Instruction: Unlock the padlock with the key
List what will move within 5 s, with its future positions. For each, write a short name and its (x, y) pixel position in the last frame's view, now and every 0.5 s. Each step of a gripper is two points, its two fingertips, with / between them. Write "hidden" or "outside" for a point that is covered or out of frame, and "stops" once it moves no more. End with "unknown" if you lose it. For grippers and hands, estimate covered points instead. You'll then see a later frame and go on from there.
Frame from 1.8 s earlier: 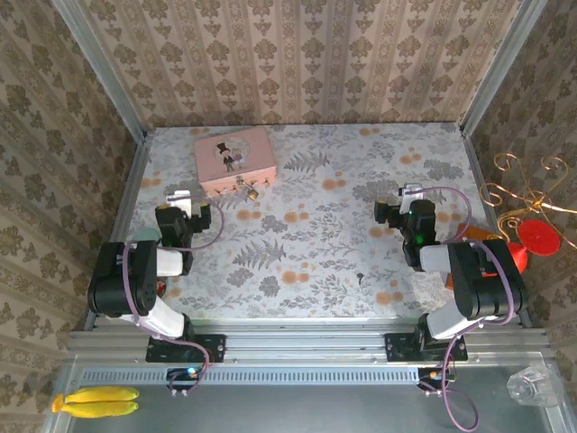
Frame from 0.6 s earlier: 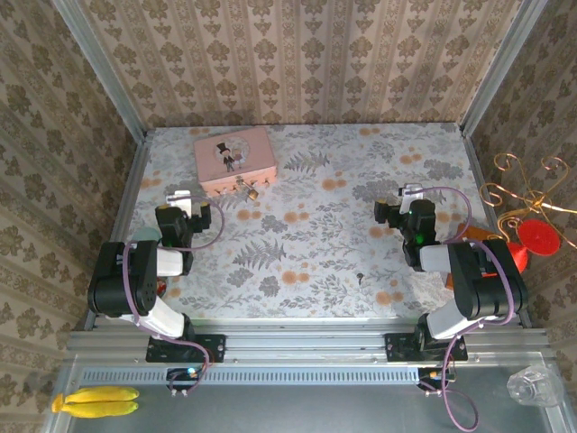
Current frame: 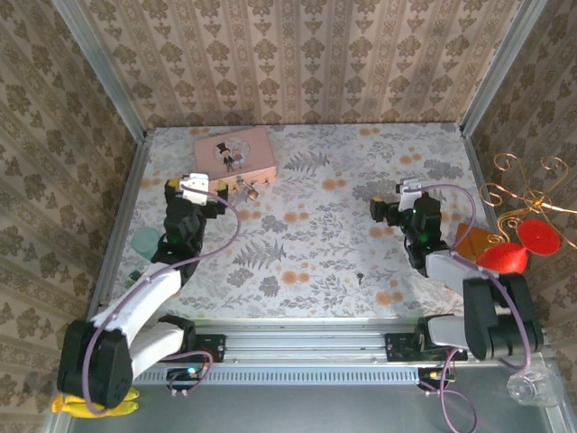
robot's left gripper: (181, 179)/(218, 182) (147, 208)/(176, 190) (188, 218)/(215, 208) (176, 227)/(207, 218) (180, 228)/(211, 220) (172, 229)/(201, 215) (178, 220)/(205, 203) (184, 211)/(211, 195) stops
robot's right gripper: (377, 197)/(408, 192) (381, 163)/(411, 168) (328, 222)/(360, 222) (346, 254)/(376, 256) (351, 274)/(368, 273) (351, 273)/(362, 273) (359, 275)/(367, 275) (362, 270)/(365, 271) (364, 276)/(374, 277) (363, 277)/(369, 278) (365, 276)/(367, 277)

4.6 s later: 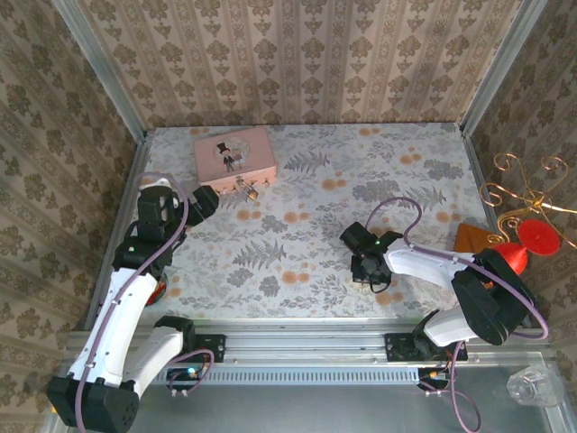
robot's left gripper: (181, 209)/(209, 193) (181, 209)/(209, 193) (216, 203)/(244, 195) (301, 212)/(319, 231) (315, 216)/(329, 236) (315, 214)/(326, 230) (317, 215)/(330, 235) (319, 219)/(327, 232) (320, 222)/(326, 232) (320, 225)/(324, 230) (319, 225)/(320, 225)
robot's right gripper: (363, 277)/(368, 278) (365, 276)/(367, 277) (351, 240)/(351, 241) (339, 211)/(339, 211) (331, 214)/(331, 215) (327, 216)/(327, 217) stops

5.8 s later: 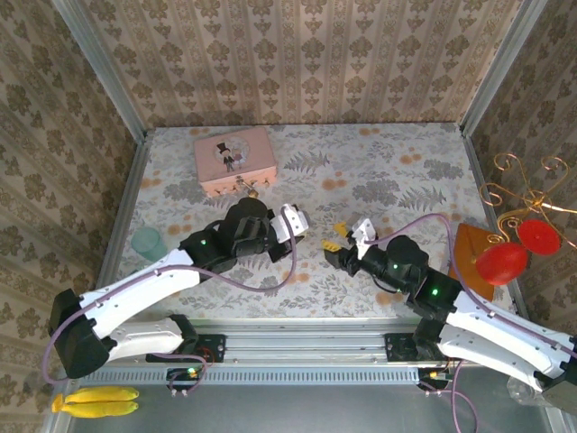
small metal key: hidden hidden hidden (316, 255) (321, 243) (322, 235) (319, 232) (319, 233) (319, 234) (317, 238) (314, 244)
robot's left gripper: (304, 229)/(305, 230) (308, 254)/(308, 254) (307, 257)/(307, 258) (306, 258)/(306, 259) (289, 226)/(296, 246) (299, 224)/(305, 241) (309, 227)/(314, 240) (313, 228)/(315, 239) (315, 233)/(315, 234) (313, 234)/(313, 235) (310, 241)/(310, 242)
robot's right gripper: (322, 241)/(334, 228) (314, 253)/(318, 244) (313, 255)/(315, 250) (313, 256)/(314, 256) (327, 244)/(327, 244) (321, 237)/(321, 237) (321, 232)/(322, 232) (323, 234)/(323, 234) (323, 235)/(324, 234) (323, 236)/(331, 228) (318, 250)/(324, 241)

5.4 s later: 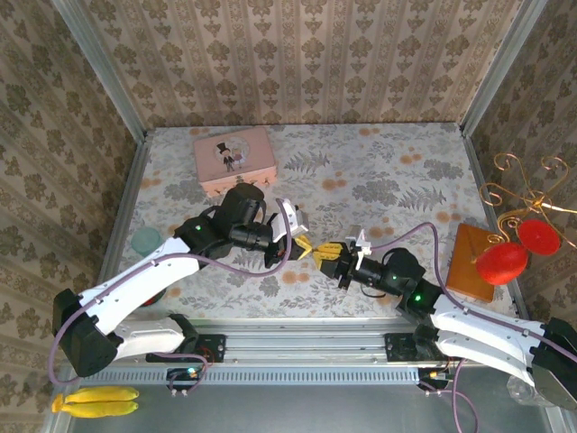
small metal key: (312, 249) (311, 250) (312, 250) (322, 240) (329, 234) (333, 232) (333, 237) (333, 242) (334, 244) stops
pink case with cartoon couple: (235, 161) (235, 161) (235, 161) (235, 161) (235, 161) (235, 163) (235, 165) (240, 171) (270, 188) (290, 201) (294, 206)
robot's left gripper: (310, 249)/(310, 249) (310, 251)/(310, 251) (308, 244)/(310, 250) (262, 191)/(277, 201) (231, 206)/(248, 201) (241, 198)/(255, 190) (245, 191)/(252, 186) (252, 198)/(253, 197) (279, 219)/(281, 218) (299, 239)/(302, 240) (288, 246)/(298, 251)
robot's right gripper: (314, 254)/(316, 250) (312, 255)/(314, 252) (314, 253)/(314, 252) (326, 241)/(326, 240) (333, 233)/(333, 233) (339, 229)/(339, 229) (341, 228)/(342, 228) (336, 240)/(337, 240) (336, 246)/(337, 247) stops

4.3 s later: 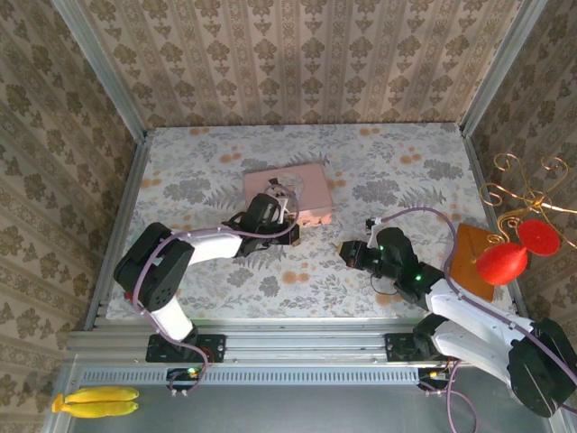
small metal key: (334, 244) (334, 247) (330, 246) (324, 250) (318, 254) (312, 253) (308, 250) (307, 249) (304, 248) (303, 244) (302, 240)
robot's left gripper: (298, 231)/(299, 231) (294, 244)/(301, 247) (291, 247)/(303, 252) (290, 250)/(300, 252) (292, 251)/(297, 252) (292, 249)/(295, 249) (292, 247)/(294, 246) (293, 243)/(295, 242) (294, 239)/(296, 238) (294, 235)/(296, 234) (296, 234)/(298, 232)
robot's right gripper: (340, 247)/(340, 247) (340, 250)/(340, 250) (336, 249)/(337, 249) (329, 251)/(330, 251) (323, 254)/(324, 254) (317, 253)/(318, 254) (314, 252)/(314, 253) (312, 250)/(312, 251) (310, 251)/(310, 251) (309, 246)/(309, 247) (308, 243)/(308, 243)

